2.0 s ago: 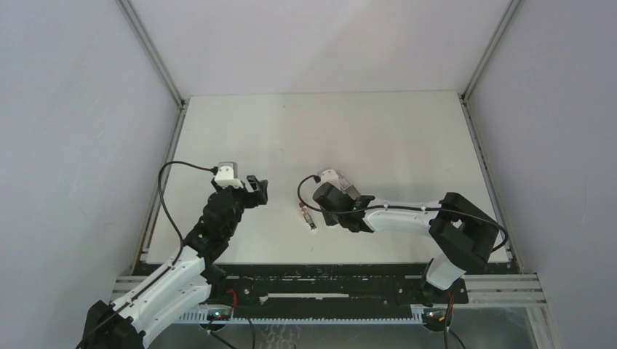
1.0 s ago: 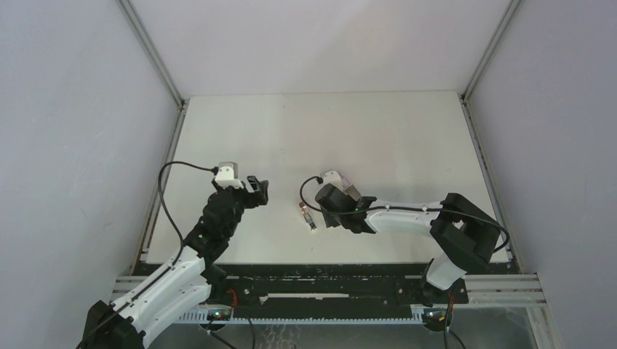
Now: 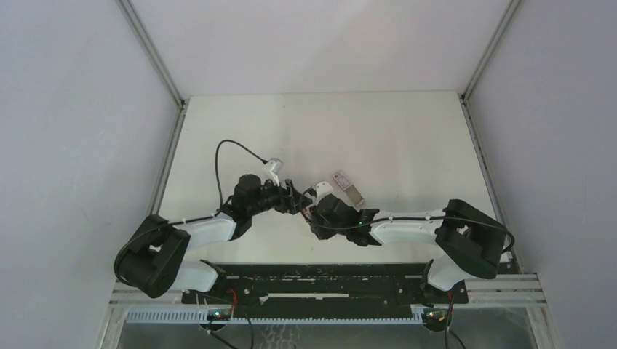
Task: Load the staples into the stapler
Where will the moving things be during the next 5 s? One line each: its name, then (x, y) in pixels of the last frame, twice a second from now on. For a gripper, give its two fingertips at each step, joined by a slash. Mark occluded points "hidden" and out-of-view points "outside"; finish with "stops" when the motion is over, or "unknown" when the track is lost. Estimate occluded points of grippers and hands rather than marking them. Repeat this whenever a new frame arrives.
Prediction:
pink and white mini stapler: (308, 216) hidden hidden (310, 218) hidden hidden (310, 220) (310, 225) (310, 228) (315, 229) (312, 224)
robot's left gripper: (299, 196)/(311, 200) (307, 200)/(317, 204) (313, 211)/(322, 214) (295, 200)/(308, 203) (279, 202)/(295, 200) (283, 207)/(296, 204) (296, 216)/(304, 211) (307, 220)/(310, 218) (310, 222)/(312, 221) (315, 226)/(317, 228) (317, 226)/(318, 229)
robot's right gripper: (312, 229)/(315, 228) (311, 230)/(313, 229) (316, 234)/(321, 232) (312, 230)/(324, 222) (308, 229)/(318, 221) (311, 228)/(315, 224) (308, 227)/(312, 222) (308, 228)/(311, 223) (307, 232)/(316, 213) (314, 250)/(316, 236) (316, 244)/(317, 240)

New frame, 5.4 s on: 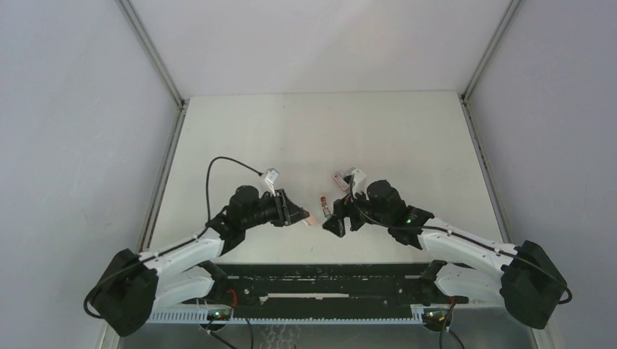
pink and white mini stapler: (308, 220) (302, 227) (297, 228) (295, 228) (295, 228) (295, 228) (295, 228) (295, 228) (295, 228) (295, 228) hidden
pink and white mini stapler: (326, 207) (326, 207) (324, 207) (321, 205) (315, 209) (316, 215) (323, 220) (322, 221) (321, 221) (321, 223) (316, 232)
robot's left gripper: (304, 213)/(308, 213) (298, 220)/(304, 219) (278, 212)/(293, 211) (281, 206)/(294, 203) (294, 206)/(304, 203) (300, 208)/(309, 207) (314, 216)/(320, 215) (321, 216)/(326, 214) (320, 213)/(324, 211) (322, 215)/(324, 214) (320, 224)/(322, 225)
robot's right gripper: (323, 225)/(338, 214) (324, 223)/(339, 215) (330, 221)/(335, 218) (329, 219)/(330, 218) (322, 223)/(323, 221) (320, 226)/(321, 224) (323, 227)/(324, 225) (321, 227)/(323, 224) (319, 222)/(321, 219) stops

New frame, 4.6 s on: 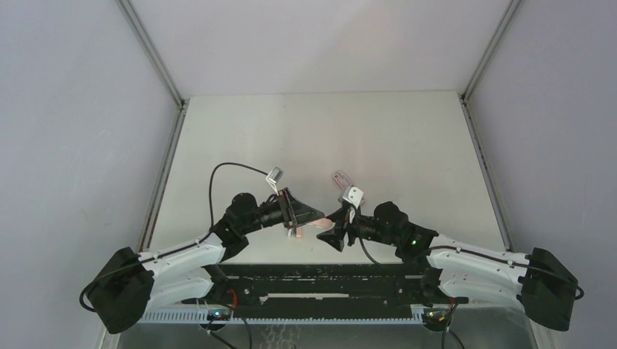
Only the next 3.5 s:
pink and white mini stapler: (321, 224) (314, 235) (316, 239) (322, 223) (322, 218) (316, 224) stops
robot's left gripper: (322, 216)/(324, 214) (320, 227)/(322, 229) (322, 229)/(324, 232) (311, 216)/(321, 223) (282, 209)/(300, 209) (273, 209)/(292, 207) (238, 183)/(257, 176) (184, 189)/(205, 176)
robot's right gripper: (318, 234)/(325, 219) (319, 241)/(321, 225) (317, 245)/(317, 243) (319, 234)/(321, 230) (322, 224)/(327, 221) (311, 230)/(325, 222) (322, 193)/(345, 185) (397, 176)/(422, 179)

